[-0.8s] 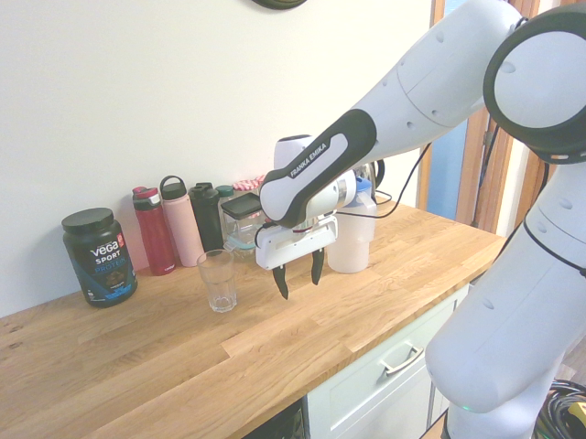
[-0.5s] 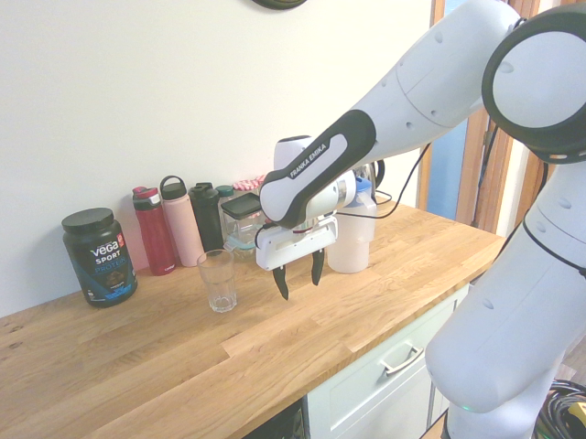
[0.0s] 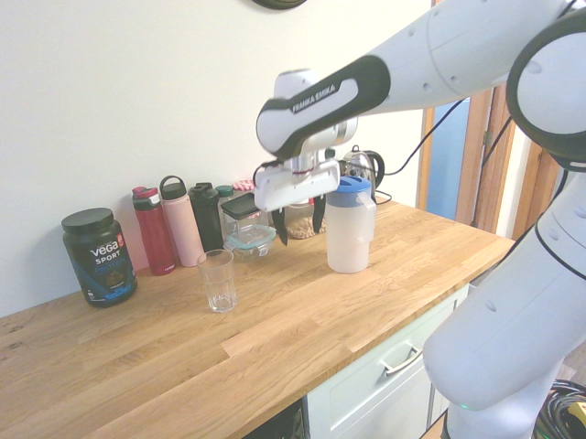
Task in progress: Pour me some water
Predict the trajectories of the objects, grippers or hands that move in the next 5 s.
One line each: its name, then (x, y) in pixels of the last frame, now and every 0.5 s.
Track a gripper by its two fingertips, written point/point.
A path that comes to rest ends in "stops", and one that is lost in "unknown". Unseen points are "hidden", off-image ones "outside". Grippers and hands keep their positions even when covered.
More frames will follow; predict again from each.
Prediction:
translucent pitcher with blue lid: (349, 224) (349, 224) (349, 224) (349, 224) (349, 224) (348, 225) (350, 221) (329, 213) (296, 210) (268, 221) (267, 232)
robot gripper: (286, 244)/(317, 232) (335, 194)/(367, 185) (348, 204)/(378, 196) (353, 219)/(379, 212) (358, 219)/(376, 212) (361, 218)/(373, 211) (363, 208)/(375, 203) (344, 199)/(354, 194) (315, 194)/(323, 190) (289, 202)/(294, 196) (284, 207)/(285, 201)

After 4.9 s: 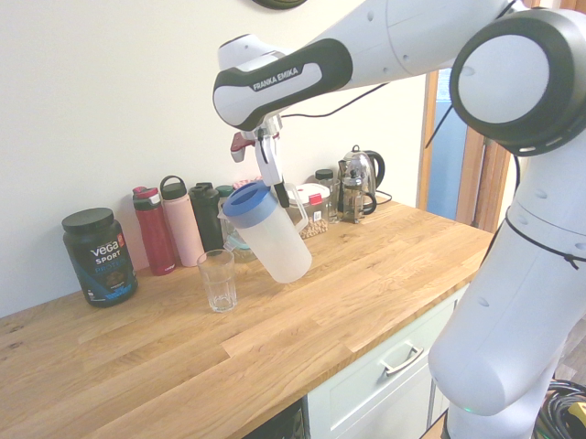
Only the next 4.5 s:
translucent pitcher with blue lid: (267, 231) (265, 234) (262, 237) (260, 238) (265, 233) (295, 220) (320, 209) (319, 204) (325, 204) (330, 213)
robot gripper: (286, 207)/(287, 200) (278, 209)/(280, 203) (271, 211)/(272, 205) (265, 212)/(267, 206) (271, 208)/(273, 201) (306, 195)/(310, 190) (336, 186)/(342, 181) (335, 189)/(344, 185) (339, 194)/(350, 189) (343, 203)/(354, 198)

